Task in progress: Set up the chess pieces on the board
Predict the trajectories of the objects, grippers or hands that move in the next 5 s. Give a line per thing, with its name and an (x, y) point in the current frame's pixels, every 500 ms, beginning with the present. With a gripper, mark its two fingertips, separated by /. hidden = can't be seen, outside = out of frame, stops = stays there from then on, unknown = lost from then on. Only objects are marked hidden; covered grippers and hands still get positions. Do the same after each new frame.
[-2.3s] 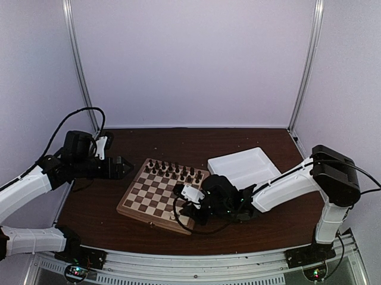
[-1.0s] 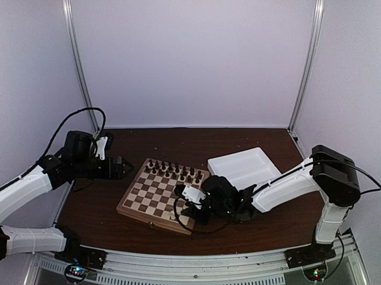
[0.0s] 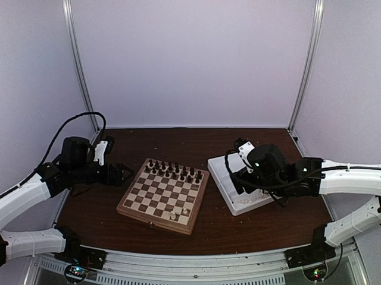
left gripper: (134, 172)/(133, 174) (135, 169)/(134, 171) (134, 166)/(133, 168) (133, 164)/(133, 166) (134, 166)/(134, 168) stops
right gripper: (238, 194)/(244, 193) (266, 187)/(271, 187) (275, 182)/(280, 182) (275, 183)/(280, 183) (270, 185)/(276, 186) (270, 184)/(278, 188) (270, 182)/(282, 190) (269, 181)/(280, 191) (267, 180)/(278, 191) (267, 179)/(279, 189) (272, 177)/(283, 188)

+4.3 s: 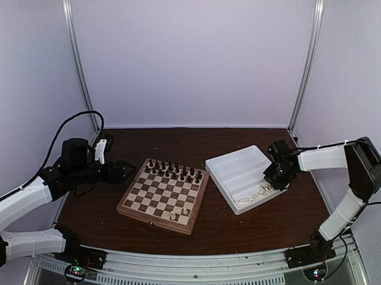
right gripper: (266, 179)/(277, 190) (270, 178)/(281, 188) (271, 178)/(281, 189) (269, 180)/(280, 190) (269, 179)/(280, 188) (269, 177)/(280, 185) (269, 175)/(279, 179) (271, 177)/(277, 177) (270, 180)/(276, 180) (269, 182)/(274, 183) (269, 181)/(274, 183)

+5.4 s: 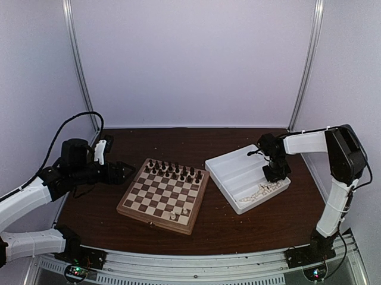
tall white chess piece: (275, 185) (277, 179) (276, 177) (269, 181) (260, 186) (250, 189) (239, 193) (234, 196) (235, 194) (236, 185) (243, 175)
small white chess piece: (265, 190) (265, 190) (265, 190) (263, 190) (257, 190) (248, 192) (239, 196) (236, 199) (235, 197) (232, 190) (238, 182)
white chess piece: (268, 188) (269, 187) (269, 186) (268, 187) (264, 187) (261, 186) hidden hidden hidden hidden (258, 186)
left gripper: (136, 168)/(135, 170) (135, 168)/(135, 170) (136, 167)/(135, 170) (136, 167)/(135, 169) (135, 166)/(134, 168) (134, 166)/(134, 168) (134, 166)/(134, 169) (135, 166)/(134, 169) (136, 168)/(136, 170) (148, 173)/(147, 176) (185, 182)/(184, 185)
right gripper: (269, 181)/(274, 182) (272, 175)/(280, 174) (270, 174)/(277, 173) (263, 178)/(268, 178) (255, 181)/(258, 182) (247, 183)/(249, 186) (236, 188)/(239, 191) (231, 188)/(235, 192) (231, 185)/(235, 189) (233, 176)/(237, 180) (240, 165)/(243, 169)

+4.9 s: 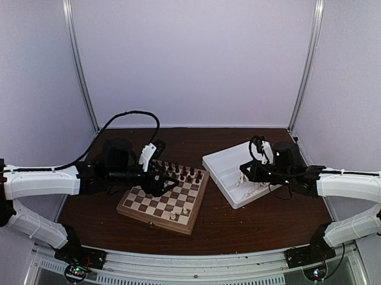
tall white chess piece: (242, 177) (244, 170) (245, 166) (243, 163) (243, 161) (245, 165) (248, 169) (248, 175) (246, 184) stops
small white chess piece: (238, 183) (239, 177) (239, 175) (238, 172) (237, 169) (237, 170) (237, 170) (227, 171) (207, 172) hidden hidden
left gripper: (179, 181)/(178, 183) (205, 173)/(208, 181) (222, 161)/(228, 175) (228, 161)/(235, 175) (233, 161)/(240, 176) (234, 165)/(239, 175) (235, 168)/(238, 175) (225, 170)/(227, 175) (200, 172)/(201, 178) (130, 199)/(134, 200) (125, 202)/(129, 202)
right gripper: (239, 167)/(242, 172) (242, 160)/(244, 163) (243, 156)/(245, 159) (243, 153)/(245, 157) (242, 151)/(244, 155) (245, 155)/(247, 159) (247, 159)/(249, 163) (246, 166)/(249, 170) (244, 175)/(246, 178) stops

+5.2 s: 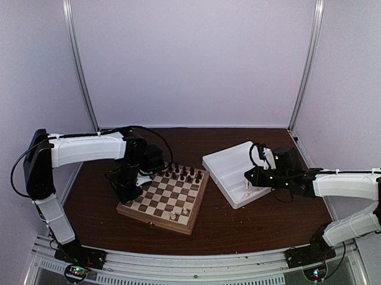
tall white chess piece: (247, 184) (247, 184) (247, 184) (247, 184) (247, 184) (247, 183) (246, 182) (247, 177) (245, 172) (242, 167) (239, 160)
white chess piece: (251, 188) (251, 188) (251, 188) (251, 188) (251, 188) (250, 187) (249, 186) (248, 181) (244, 176) (241, 171) (236, 165)
left gripper: (123, 202)/(127, 203) (123, 204)/(127, 204) (122, 207)/(126, 205) (124, 205)/(130, 203) (121, 198)/(128, 208) (126, 192)/(127, 200) (130, 182)/(127, 190) (142, 172)/(139, 178) (166, 167)/(168, 177) (190, 162)/(197, 177) (211, 159)/(217, 175)
right gripper: (244, 175)/(247, 179) (244, 175)/(247, 179) (244, 175)/(247, 179) (244, 175)/(247, 179) (244, 175)/(247, 179) (244, 174)/(247, 178) (243, 173)/(246, 176) (244, 168)/(247, 172) (241, 163)/(244, 166) (239, 157)/(241, 161) (236, 150)/(238, 154)

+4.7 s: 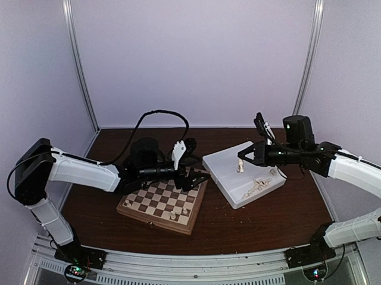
tall white chess piece: (241, 164) (236, 157) (235, 150) (234, 150) (233, 151) (235, 153) (241, 158) (246, 167) (247, 172) (248, 173) (248, 175)
white chess piece: (239, 169) (233, 162) (231, 155) (230, 154) (229, 155) (227, 155) (219, 155) (185, 167) hidden hidden hidden
left gripper: (202, 159)/(210, 176) (220, 159)/(224, 175) (226, 155)/(229, 170) (228, 152)/(231, 164) (229, 154)/(231, 162) (226, 155)/(229, 162) (217, 156)/(219, 162) (181, 167)/(184, 173) (157, 177)/(161, 182) (144, 183)/(148, 187) (132, 189)/(136, 193)
right gripper: (238, 154)/(240, 158) (234, 146)/(236, 150) (233, 138)/(235, 142) (233, 139)/(235, 142) (232, 140)/(234, 143) (234, 141)/(236, 145) (239, 147)/(241, 151) (243, 156)/(245, 160) (244, 161)/(246, 165) (244, 163)/(247, 166) (245, 165)/(247, 168)

